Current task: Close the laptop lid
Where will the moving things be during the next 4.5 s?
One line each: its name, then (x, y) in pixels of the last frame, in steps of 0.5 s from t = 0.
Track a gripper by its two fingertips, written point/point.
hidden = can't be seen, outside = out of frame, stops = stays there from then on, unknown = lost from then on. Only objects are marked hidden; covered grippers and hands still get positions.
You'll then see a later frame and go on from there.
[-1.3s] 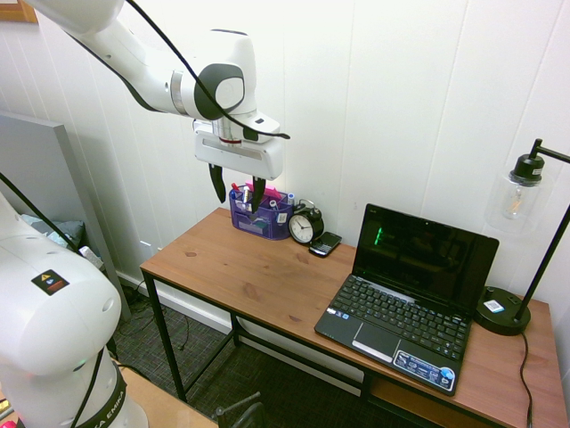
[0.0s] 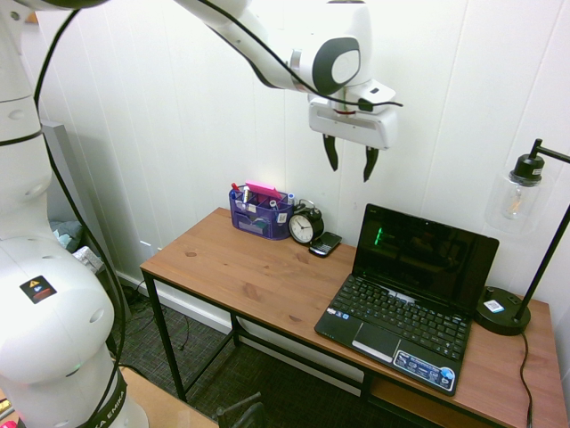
black laptop: (408, 298) (408, 298) (408, 298) (408, 298) (408, 298) (408, 299) (407, 299) (404, 307) (398, 326) (396, 332)
gripper: (376, 180)/(348, 169) (424, 194)/(394, 182) (438, 213)/(409, 199) (436, 221)/(415, 211) (432, 222)/(422, 216) (432, 222)/(431, 221) (430, 237)/(430, 237) (432, 264)/(432, 264) (420, 294)/(420, 294) (398, 324)/(398, 324)

